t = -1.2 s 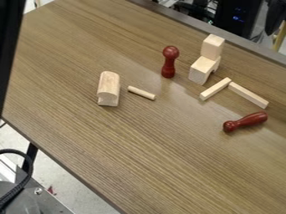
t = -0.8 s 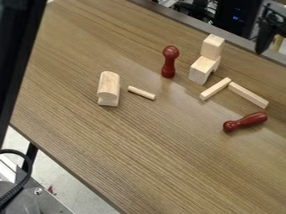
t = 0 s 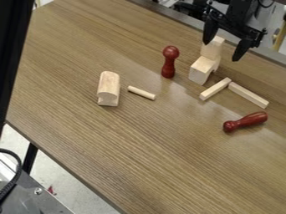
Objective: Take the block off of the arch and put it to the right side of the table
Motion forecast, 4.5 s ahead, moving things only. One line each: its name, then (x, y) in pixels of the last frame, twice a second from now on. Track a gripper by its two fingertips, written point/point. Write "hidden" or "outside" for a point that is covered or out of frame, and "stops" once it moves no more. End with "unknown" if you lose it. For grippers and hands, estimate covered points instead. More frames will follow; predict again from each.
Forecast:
light wooden cube: (212, 47) (212, 47) (212, 47) (212, 47) (212, 47) (213, 47) (223, 47) (235, 68) (239, 104) (234, 106)
black robot gripper: (206, 44)/(234, 61) (207, 39)/(235, 56) (209, 38)/(237, 55) (207, 37)/(234, 55) (202, 37)/(231, 53) (201, 44)/(223, 55) (210, 46)/(231, 57) (222, 67)/(244, 78) (225, 103)/(248, 116) (220, 105)/(243, 118)

